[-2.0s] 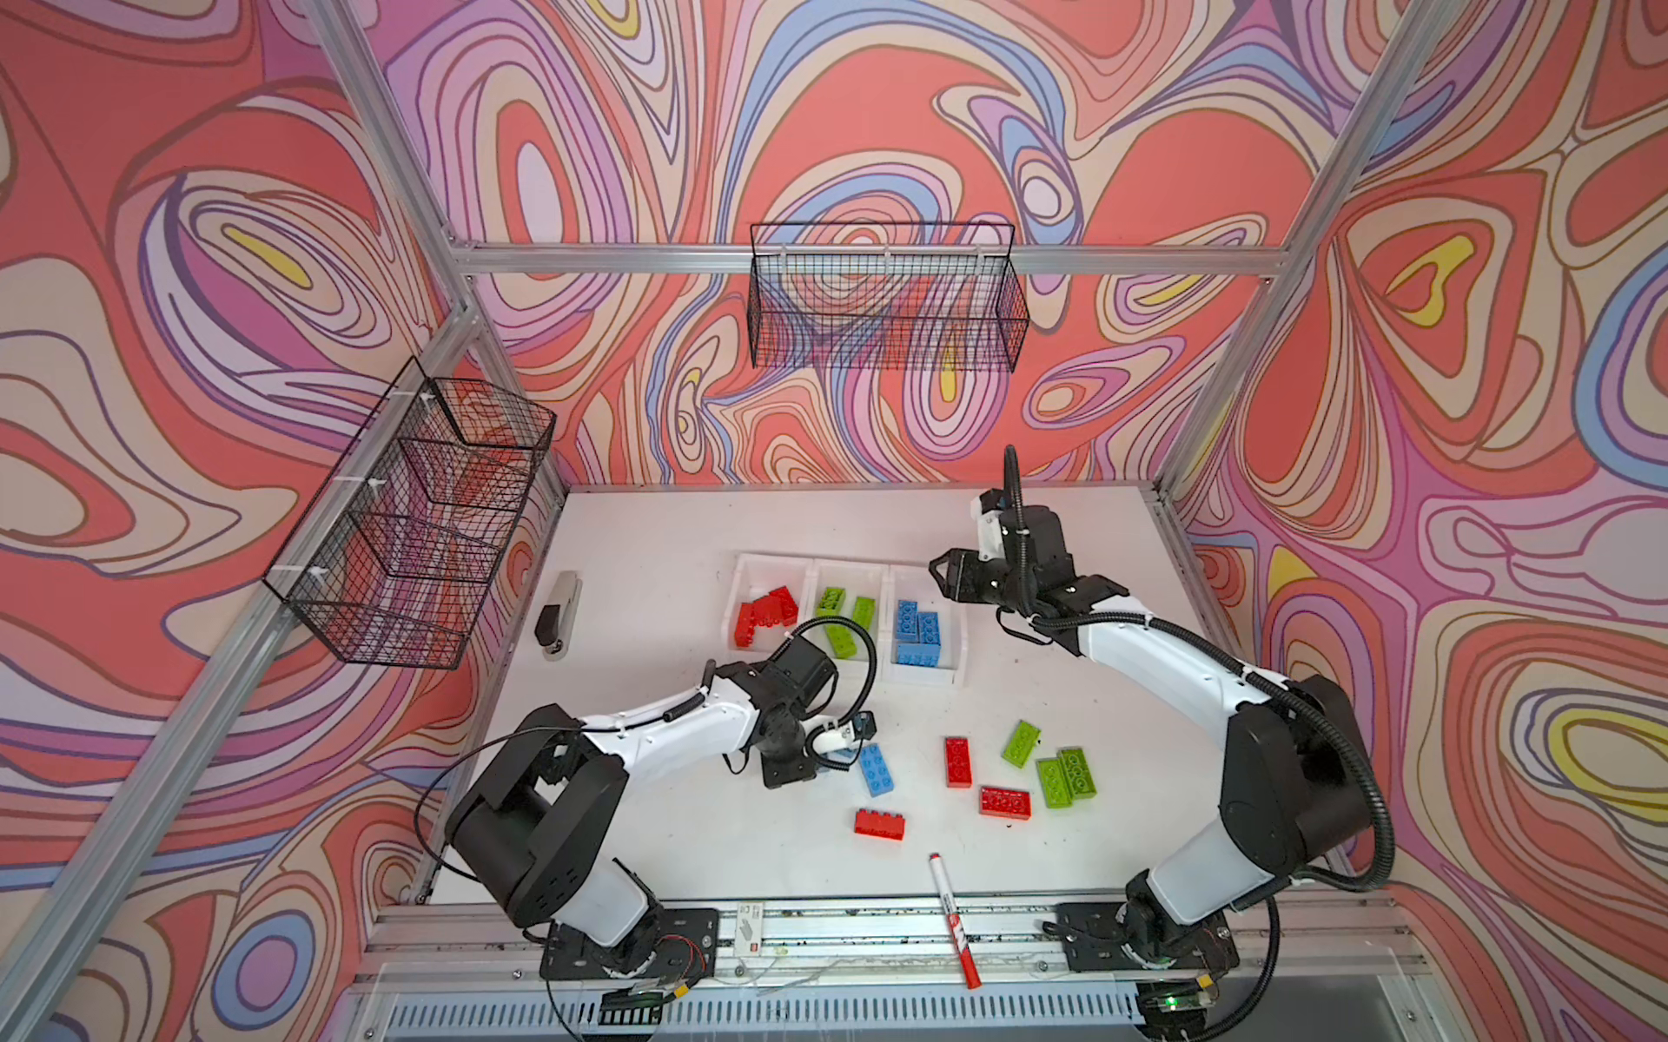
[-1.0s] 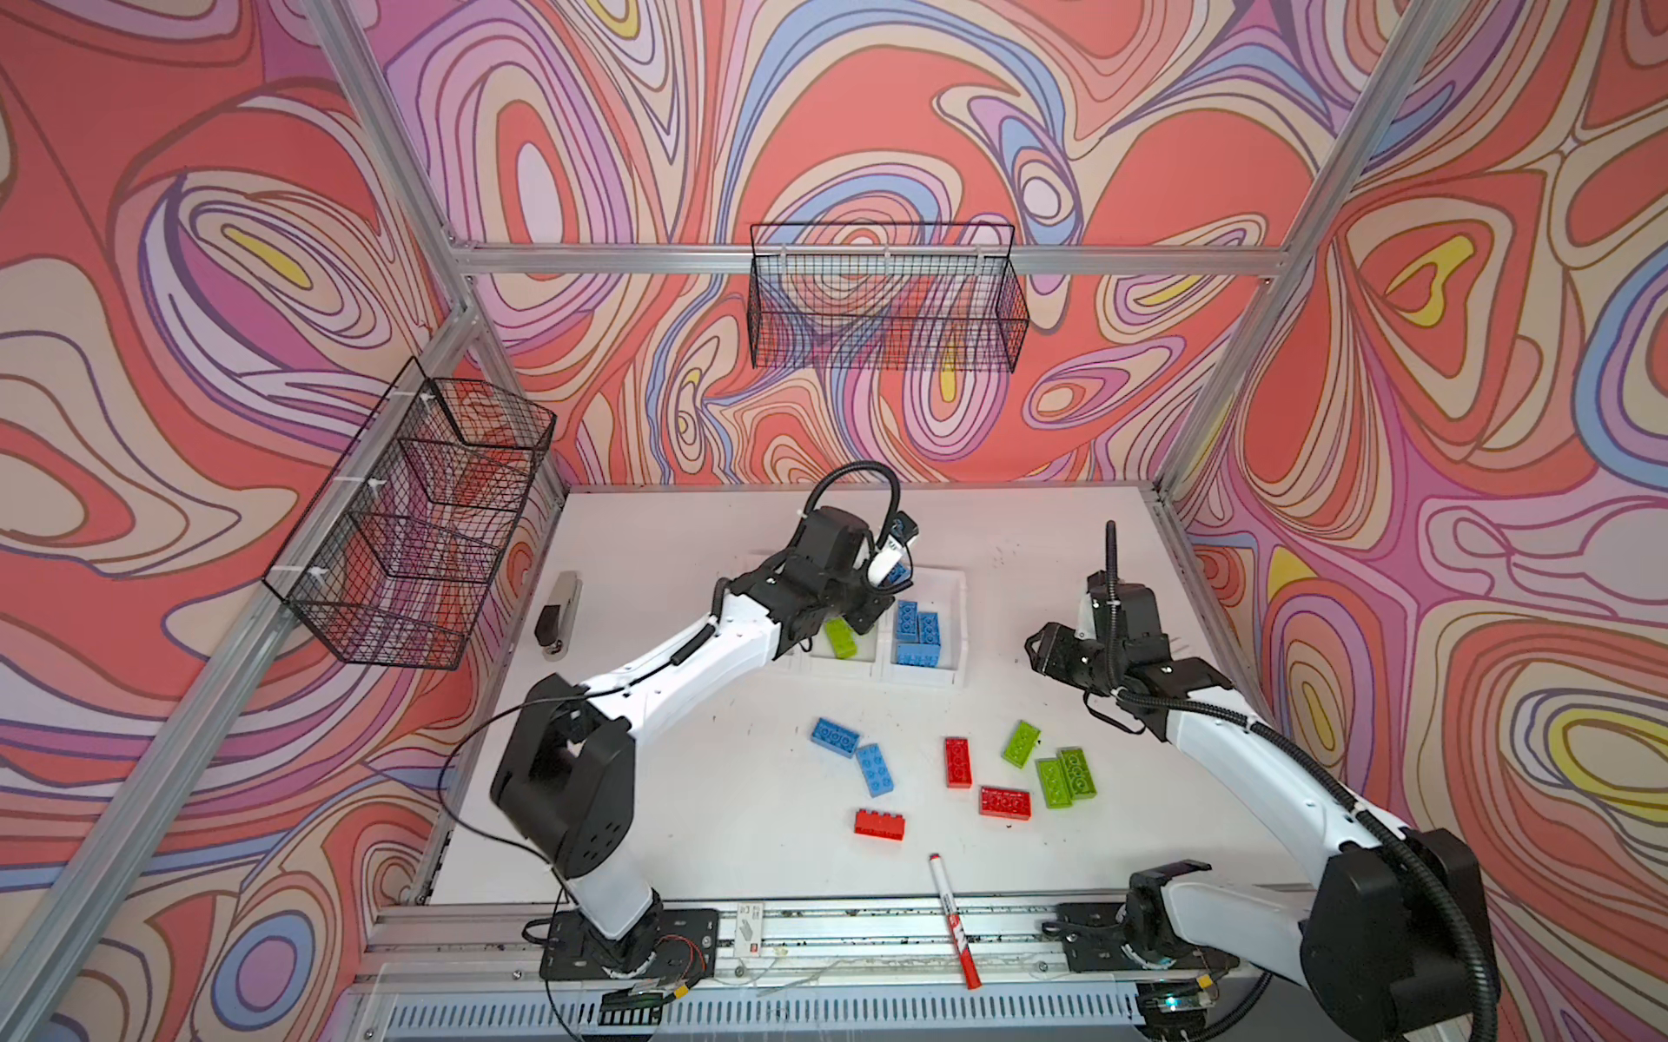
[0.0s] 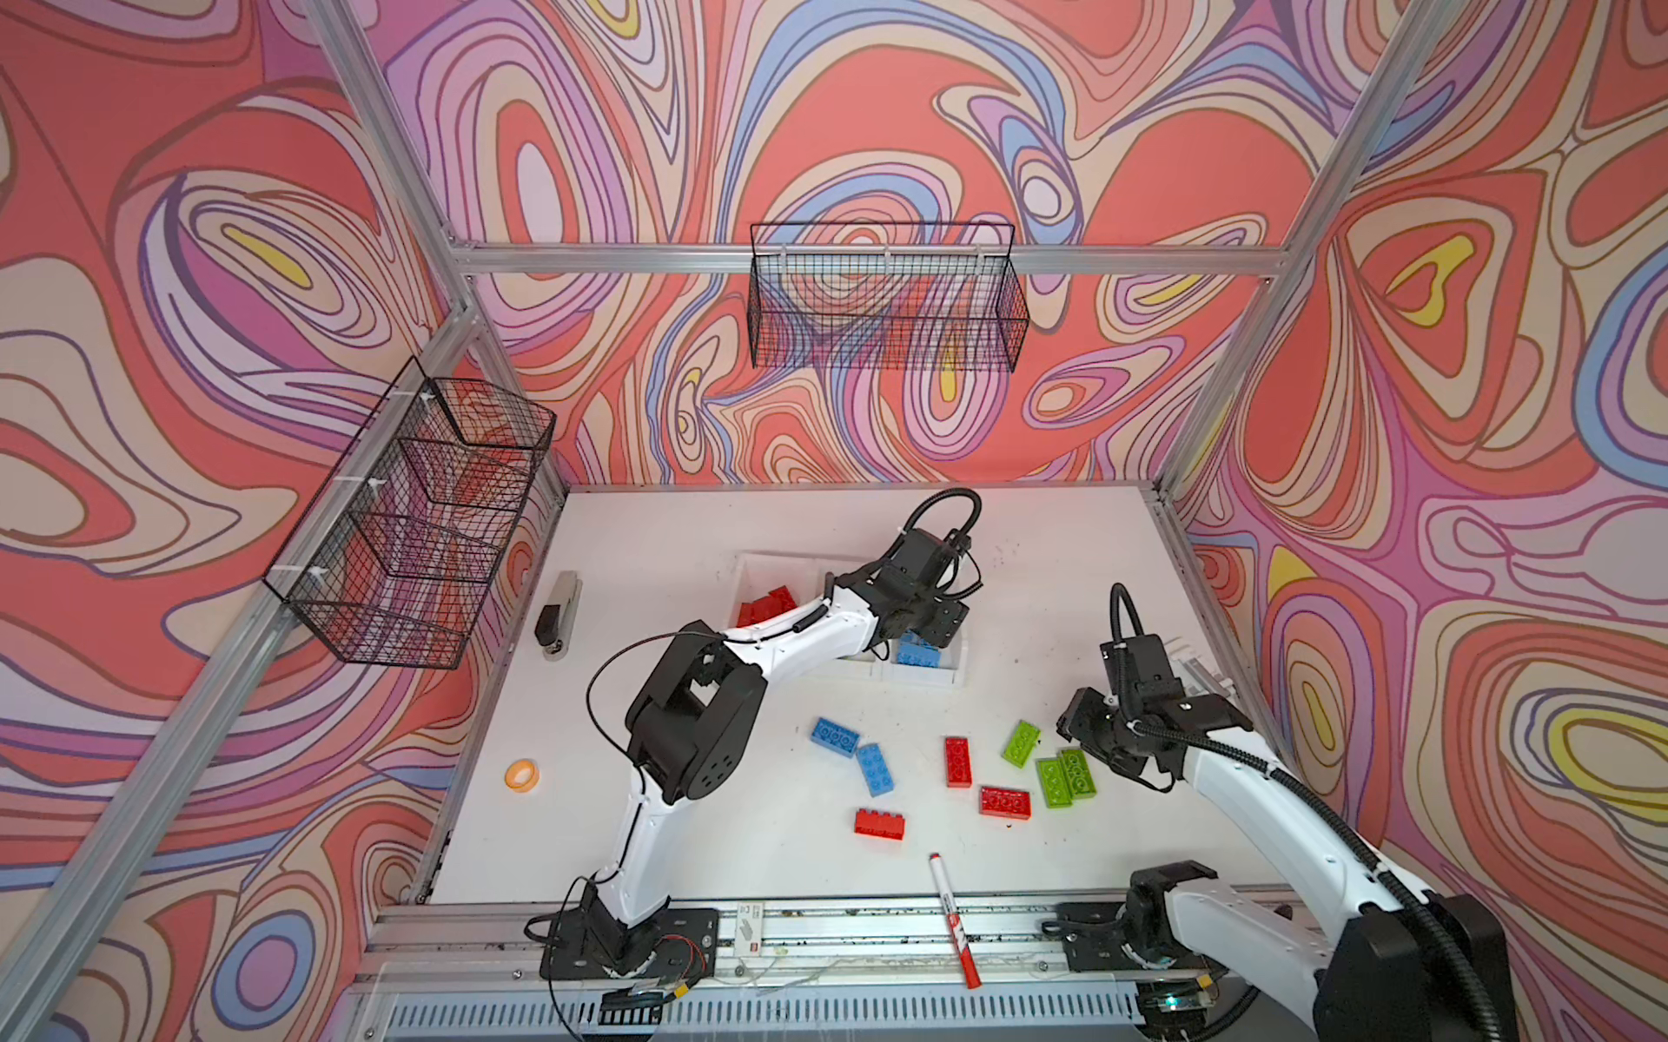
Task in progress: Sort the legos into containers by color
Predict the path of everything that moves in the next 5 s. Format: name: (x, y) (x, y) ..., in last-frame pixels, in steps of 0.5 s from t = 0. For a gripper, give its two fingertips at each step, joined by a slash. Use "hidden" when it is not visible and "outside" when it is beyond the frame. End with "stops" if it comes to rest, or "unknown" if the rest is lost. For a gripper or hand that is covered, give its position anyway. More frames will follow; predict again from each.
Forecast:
blue lego brick: (834, 737) (834, 737) (834, 737) (834, 737) (834, 737) (834, 737) (834, 737) (834, 737) (836, 737) (859, 713) (888, 652)
green lego brick: (1076, 771) (1076, 771) (1076, 771) (1074, 771) (1037, 744) (932, 664) (860, 612) stops
robot's left gripper: (924, 594)/(959, 617) (866, 546)/(904, 563) (852, 557)/(889, 573) (848, 558)/(885, 574) (842, 563)/(880, 579) (801, 590)/(841, 609) (767, 641)/(805, 668) (796, 688)/(816, 732) (840, 714)/(840, 762) (843, 728)/(840, 759) (849, 712)/(850, 728)
robot's right gripper: (1061, 723)/(1094, 744) (1062, 731)/(1094, 753) (1057, 752)/(1090, 777) (1059, 756)/(1082, 774) (1065, 718)/(1081, 728) (950, 588)/(965, 591) (840, 575)/(856, 575) (839, 574)/(866, 575) (948, 541)/(976, 548) (962, 556)/(990, 564) (987, 591)/(1014, 599)

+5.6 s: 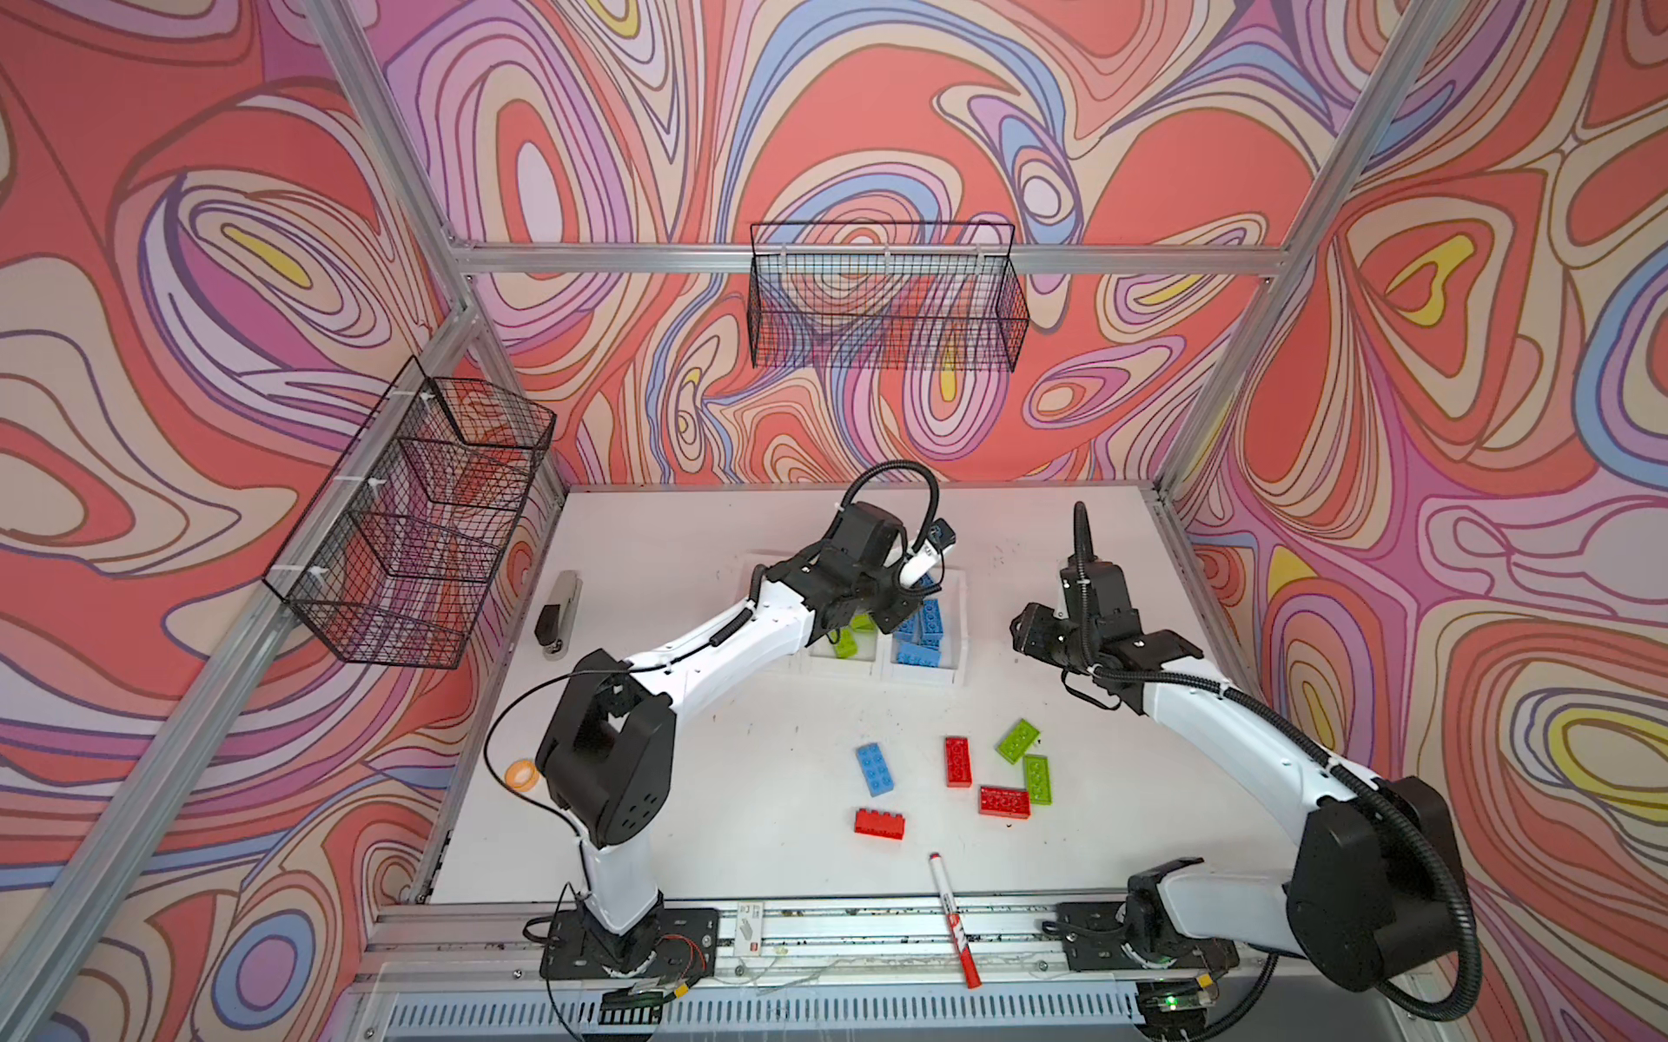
blue lego brick: (923, 578) (910, 615) stops
green lego brick: (1019, 742) (1019, 742) (1019, 742) (1019, 742) (1019, 742) (1016, 741) (987, 690) (932, 618) (854, 603) stops
robot's left gripper: (914, 581)/(924, 594) (908, 581)/(927, 587) (890, 580)/(924, 587) (825, 550)/(860, 556) (780, 571)/(815, 576) (771, 576)/(807, 582) (767, 580)/(802, 586) (754, 611)/(788, 622) (788, 677)/(815, 709) (839, 737)/(852, 781) (865, 787)/(865, 835)
robot's right gripper: (1014, 625)/(1041, 635) (1024, 631)/(1052, 642) (1027, 673)/(1064, 687) (1021, 710)/(1056, 729) (1010, 731)/(1045, 753) (1009, 722)/(1035, 738) (1005, 711)/(1020, 720) (927, 578)/(942, 583) (844, 571)/(860, 574) (850, 573)/(878, 577) (918, 560)/(947, 568)

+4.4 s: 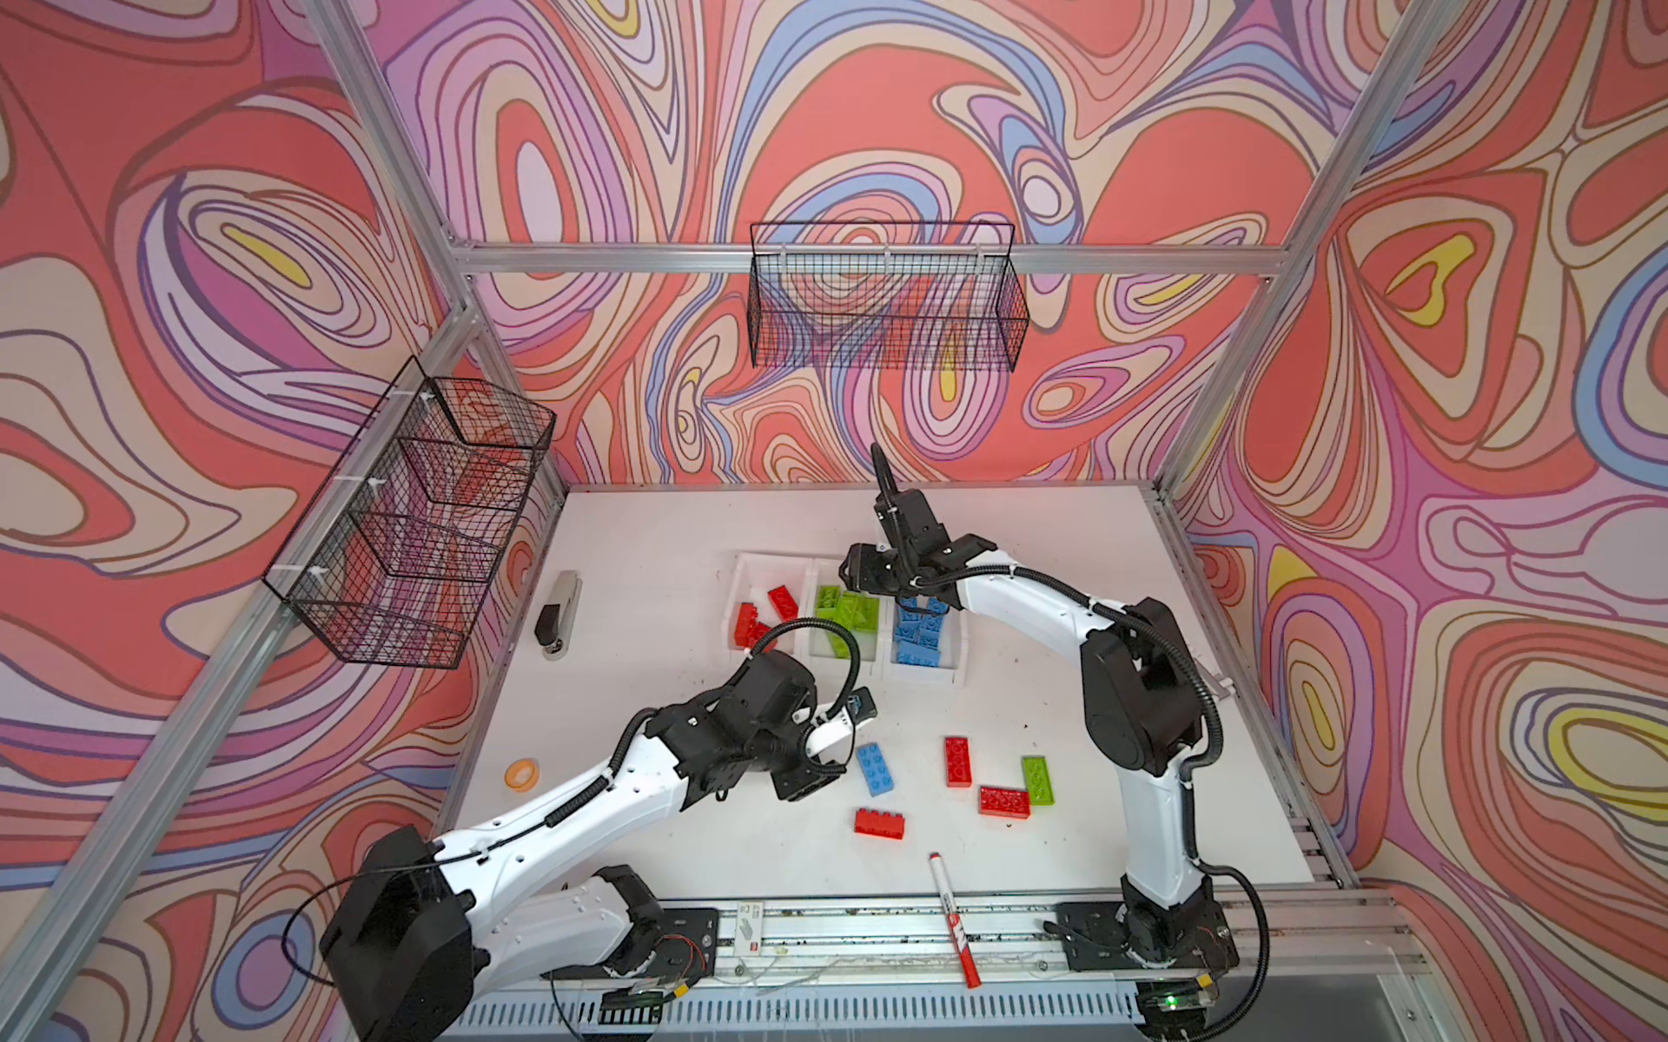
blue lego brick: (873, 768) (873, 768) (873, 768) hidden (873, 768) (873, 768) (873, 768) (873, 768) hidden hidden (928, 604)
red lego brick: (878, 823) (878, 823) (880, 825) (885, 835) (868, 766) (791, 633) (770, 617) stops
robot's left gripper: (827, 730)/(843, 772) (867, 779)/(868, 828) (869, 802)/(865, 844) (871, 827)/(868, 849) (863, 767)/(865, 783) (757, 623)/(769, 629) (749, 602)/(774, 605) (715, 561)/(751, 567) (706, 585)/(742, 593) (708, 584)/(744, 593) (747, 588)/(783, 602)
robot's right gripper: (842, 571)/(870, 575) (907, 558)/(935, 566) (940, 571)/(968, 580) (959, 575)/(986, 584) (957, 592)/(982, 599) (904, 636)/(929, 635) (879, 702)/(905, 692) (863, 763)/(891, 746) (861, 774)/(887, 756) (879, 744)/(893, 735) (932, 589)/(949, 587)

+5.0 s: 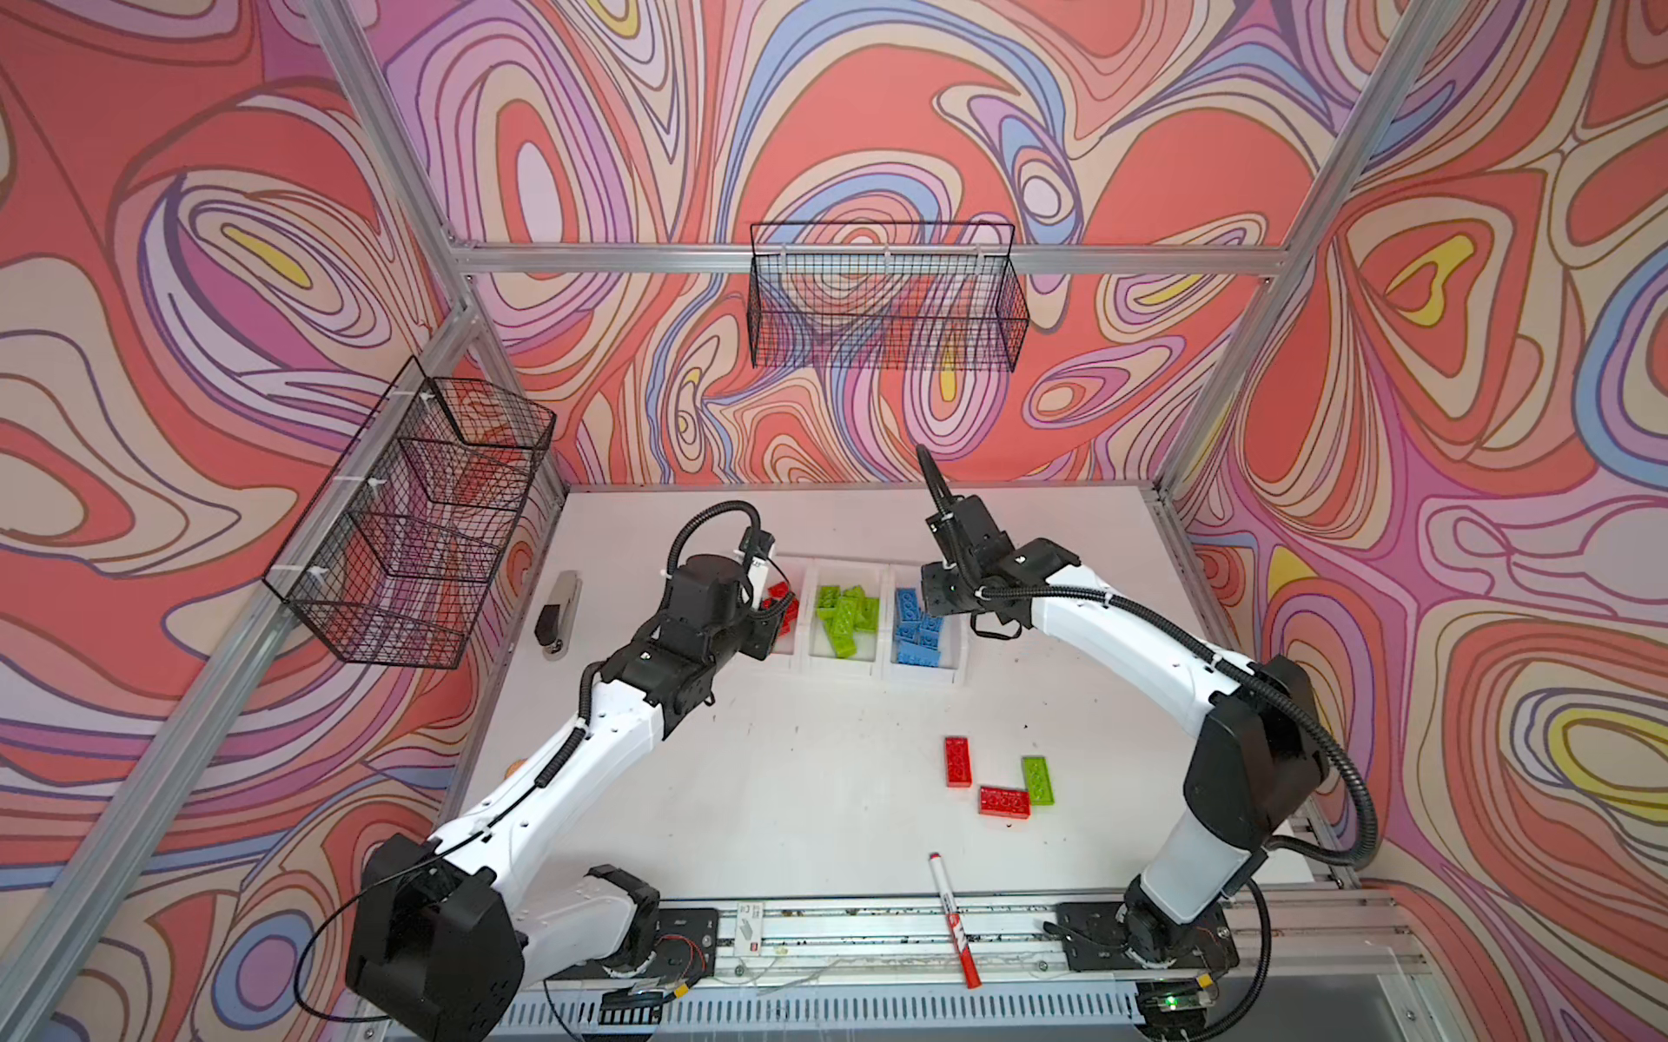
red lego brick: (956, 761) (956, 761) (956, 761) (956, 761) hidden hidden (764, 563) hidden hidden hidden hidden
robot's left gripper: (747, 588)/(783, 602) (837, 656)/(871, 677) (927, 705)/(962, 731) (942, 744)/(973, 763) (943, 758)/(966, 773) (927, 740)/(939, 748) (791, 582)/(805, 585) (752, 609)/(765, 610) (743, 607)/(774, 609) (734, 586)/(767, 588) (736, 585)/(769, 588)
robot's right gripper: (932, 589)/(949, 587) (908, 590)/(939, 588) (1012, 560)/(1045, 567) (1034, 572)/(1067, 582) (1034, 579)/(1066, 589) (1036, 596)/(1067, 605) (1035, 679)/(1066, 690) (1022, 731)/(1055, 743) (1020, 753)/(1055, 766) (1023, 776)/(1057, 789) (1021, 774)/(1048, 784)

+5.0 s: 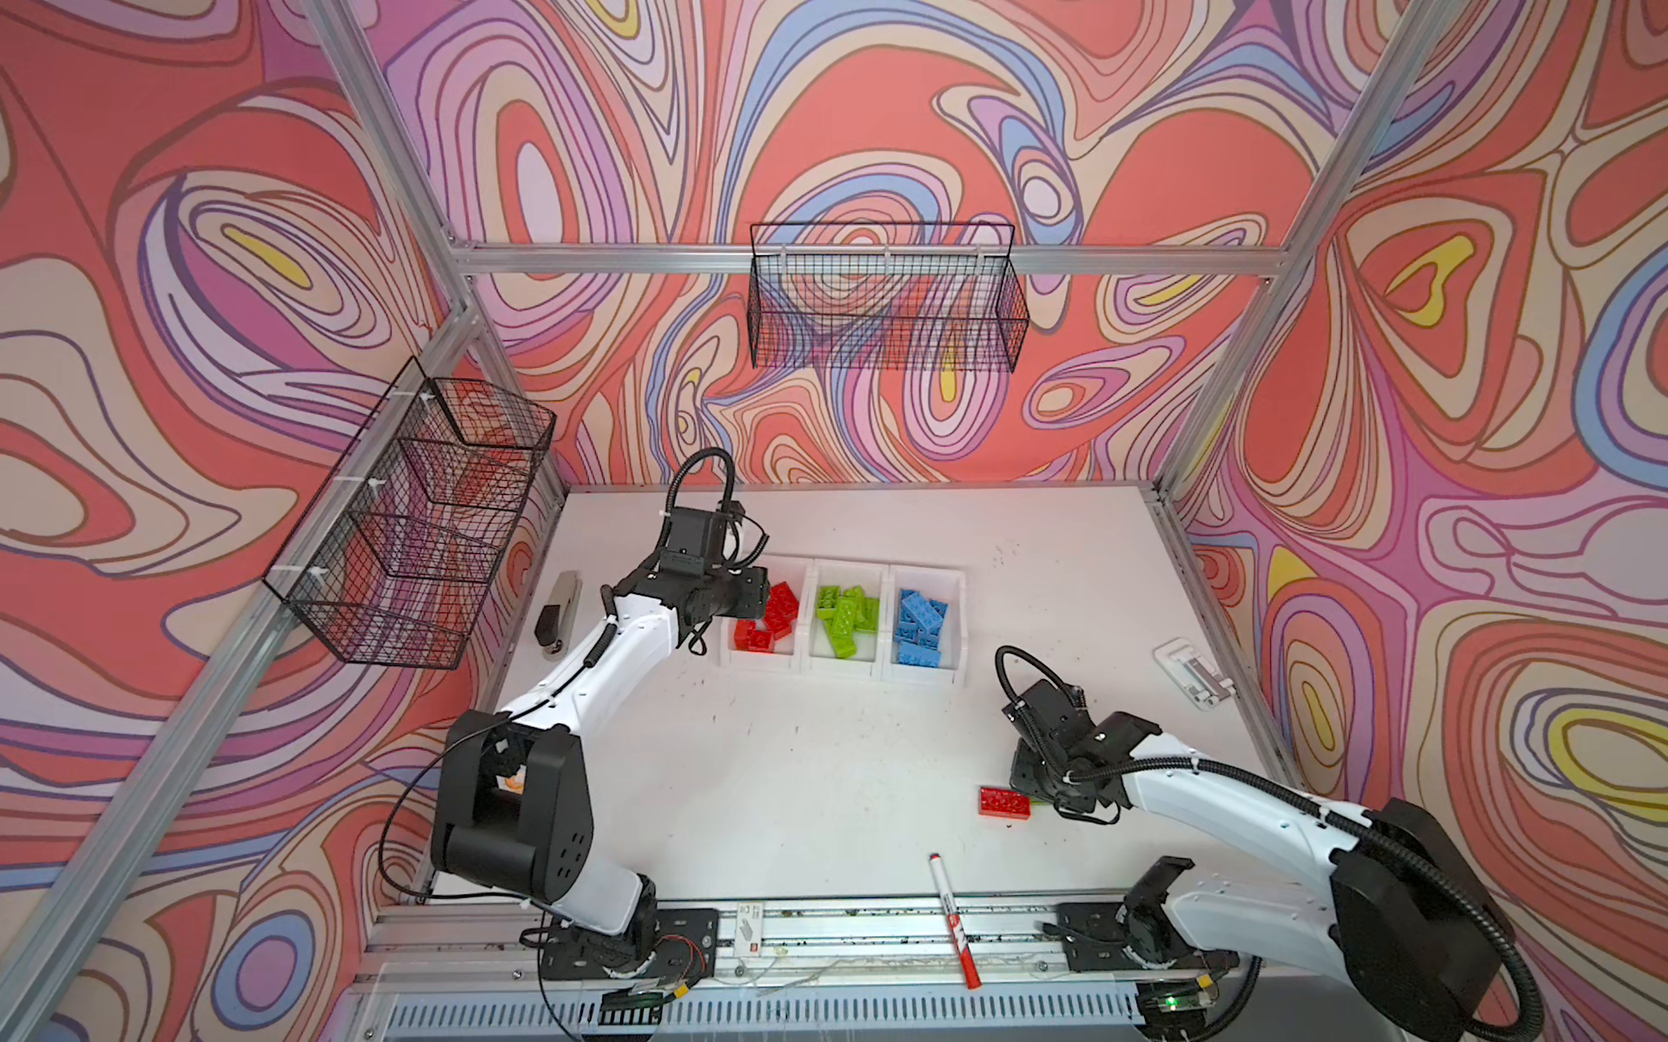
green lego brick: (1037, 779) hidden hidden (847, 615) stops
wide red lego brick: (1003, 802) (998, 800) (996, 800) (996, 800) (996, 800) (996, 800) hidden hidden (837, 597) (792, 596) (777, 617)
robot's left gripper: (736, 585)/(769, 588) (737, 586)/(770, 589) (753, 594)/(786, 605) (751, 641)/(782, 658) (820, 669)/(848, 702) (962, 764)/(974, 813) (1000, 777)/(1012, 826) (996, 788)/(1001, 808) (904, 660)/(916, 676) (767, 594)/(784, 598) (710, 586)/(769, 588)
robot's right gripper: (1021, 775)/(1049, 785) (1021, 769)/(1039, 775) (945, 618)/(961, 620) (855, 581)/(873, 581) (874, 577)/(904, 578) (1029, 558)/(1068, 573) (1044, 580)/(1083, 596) (1044, 585)/(1079, 600) (1032, 590)/(1063, 604) (1029, 593)/(1059, 607) (1039, 595)/(1077, 611)

